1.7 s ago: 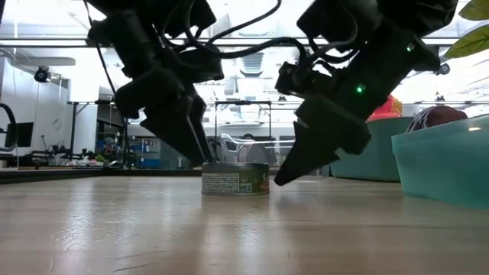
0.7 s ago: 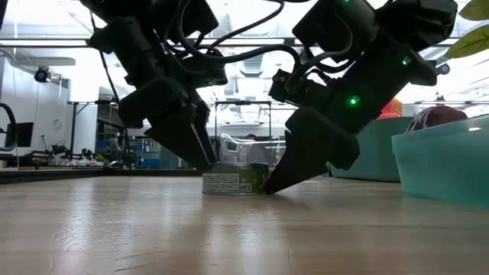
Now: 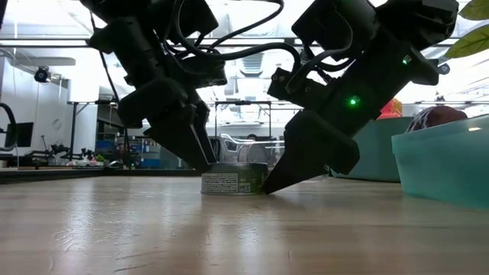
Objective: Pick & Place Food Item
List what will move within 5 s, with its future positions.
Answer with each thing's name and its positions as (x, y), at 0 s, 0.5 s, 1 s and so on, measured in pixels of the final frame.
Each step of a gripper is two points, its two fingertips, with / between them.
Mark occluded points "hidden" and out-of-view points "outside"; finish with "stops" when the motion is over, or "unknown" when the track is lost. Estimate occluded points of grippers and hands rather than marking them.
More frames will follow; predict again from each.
green tuna can: (235, 179) (232, 179) (231, 179) (227, 173) (224, 163) (223, 159) (220, 159) (211, 158) (208, 158) (214, 158) (219, 159)
robot's left gripper: (212, 170)/(204, 178) (211, 170)/(203, 178) (211, 170)/(203, 179) (206, 172)/(197, 180) (200, 178)/(189, 187) (202, 175)/(192, 185) (193, 132)/(190, 131) (200, 105)/(220, 84) (206, 123)/(230, 102) (204, 139)/(229, 127) (215, 137)/(230, 130)
robot's right gripper: (259, 186)/(263, 180) (255, 181)/(260, 176) (255, 179)/(259, 172) (252, 174)/(256, 167) (225, 132)/(231, 131) (227, 135)/(232, 134) (258, 120)/(263, 118) (307, 107)/(312, 103) (317, 115)/(323, 108) stops

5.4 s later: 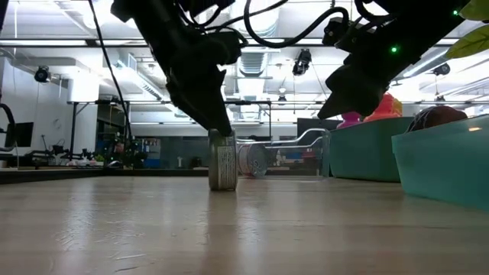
robot's left gripper: (220, 134)/(227, 133) (224, 70)/(236, 55) (213, 58)/(233, 41) (206, 58)/(224, 41) (206, 58)/(224, 42) (206, 58)/(225, 42) (213, 53)/(233, 30) (214, 73)/(240, 46) (200, 83)/(230, 56) (209, 85)/(240, 57) (200, 120)/(235, 101)
robot's right gripper: (319, 117)/(325, 111) (319, 118)/(325, 111) (326, 70)/(330, 67) (371, 15)/(367, 28) (383, 33)/(379, 48) (383, 23)/(378, 39) stops

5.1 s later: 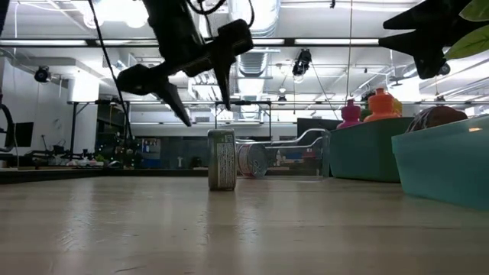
green tuna can: (222, 160) (222, 160) (222, 160) (206, 159) (211, 158) (215, 157) (236, 133) (258, 103) (275, 96) (286, 121) (283, 142)
robot's left gripper: (190, 125)/(227, 109) (204, 124)/(242, 115) (203, 146)/(241, 138) (190, 176)/(230, 168) (202, 174)/(225, 169) (211, 172)/(228, 168) (219, 163)/(236, 157) (268, 95)/(278, 87) (273, 104)/(282, 97) (288, 122)/(297, 118) (278, 152)/(289, 149)

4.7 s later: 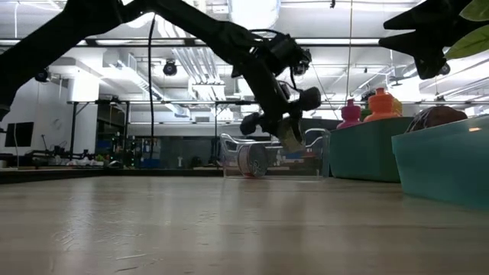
green tuna can: (290, 134) (279, 147) (280, 149) (284, 161) stops
robot's left gripper: (289, 139)/(299, 135) (278, 153)/(289, 150) (279, 154)/(291, 150) (275, 155)/(295, 148) (274, 131)/(294, 123) (275, 127)/(295, 119) (264, 78)/(286, 71) (150, 40)/(177, 35) outside/(51, 60) outside outside

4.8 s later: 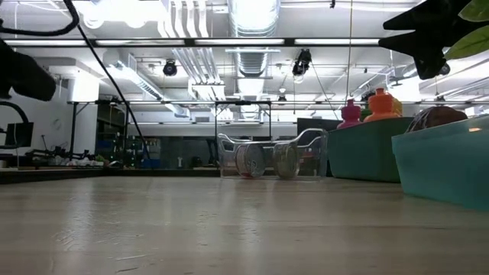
green Bumble Bee tuna can: hidden hidden hidden hidden (86, 179) (86, 179) (86, 179) (109, 179) (188, 178) (252, 178) (256, 178)
robot's left gripper: outside outside (40, 168)/(91, 157) (161, 168)/(192, 148) (185, 150)/(215, 132) (136, 151)/(171, 140) (83, 155)/(123, 153) (97, 169)/(136, 164) (180, 169)/(211, 154) (251, 158)/(275, 135) (271, 129)/(291, 108)

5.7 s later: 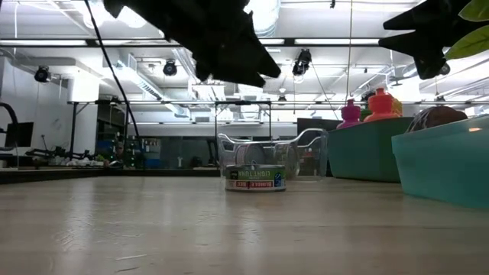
robot's left gripper: (266, 83)/(279, 72) (246, 87)/(249, 92) (229, 118)/(231, 123) (230, 134)/(232, 136) (232, 142)/(232, 143) (221, 149)/(219, 148) stops
robot's right gripper: (383, 27)/(379, 42) (383, 27)/(379, 42) (383, 27)/(379, 42) (383, 27)/(379, 42) (390, 12)/(382, 29) (377, 43)/(372, 54) (344, 85)/(345, 89) (329, 113)/(329, 117) (311, 139)/(312, 144) (299, 159)/(300, 162) (292, 174)/(293, 176)

